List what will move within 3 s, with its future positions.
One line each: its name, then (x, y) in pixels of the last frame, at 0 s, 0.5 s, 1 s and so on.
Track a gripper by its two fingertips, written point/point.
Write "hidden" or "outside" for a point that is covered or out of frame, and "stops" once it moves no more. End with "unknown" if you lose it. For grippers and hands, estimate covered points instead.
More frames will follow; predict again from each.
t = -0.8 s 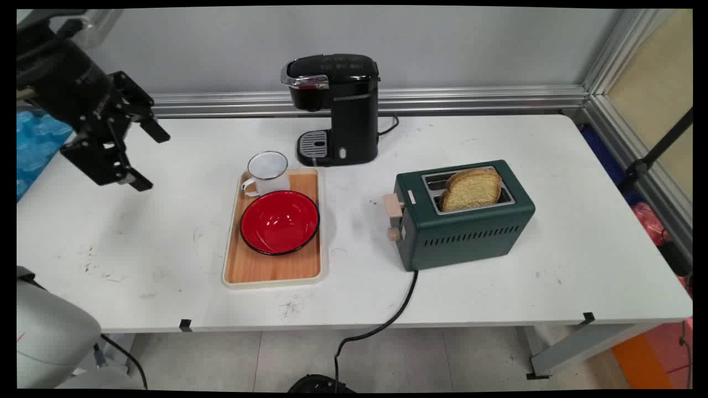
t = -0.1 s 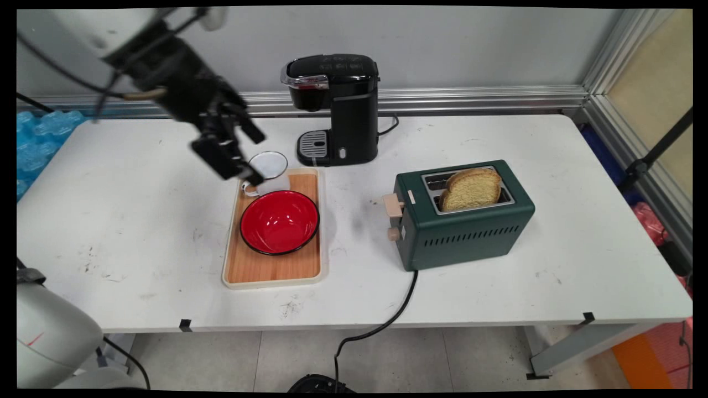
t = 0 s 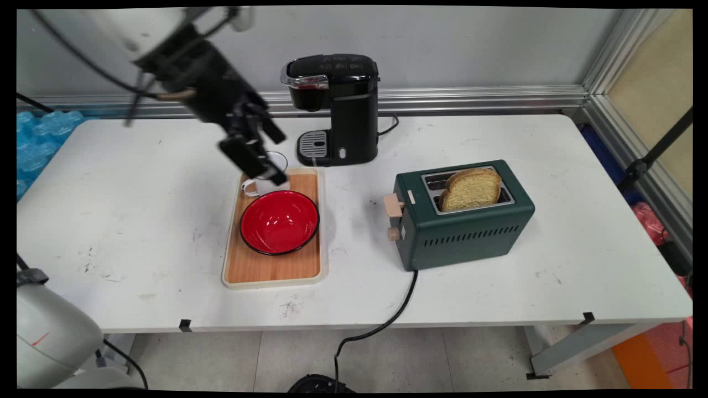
beige toaster lever: (392, 206) (392, 206) (392, 206) (392, 206) (392, 207) (391, 218) (391, 226)
slice of bread: (471, 191) (471, 191) (471, 191) (471, 191) (471, 193) (470, 202) (470, 208)
black robot gripper: (282, 180)/(280, 139) (332, 188)/(327, 152) (376, 193)/(371, 168) (381, 199)/(378, 183) (386, 205)/(384, 197) (386, 215)/(384, 207) (385, 221)/(383, 214)

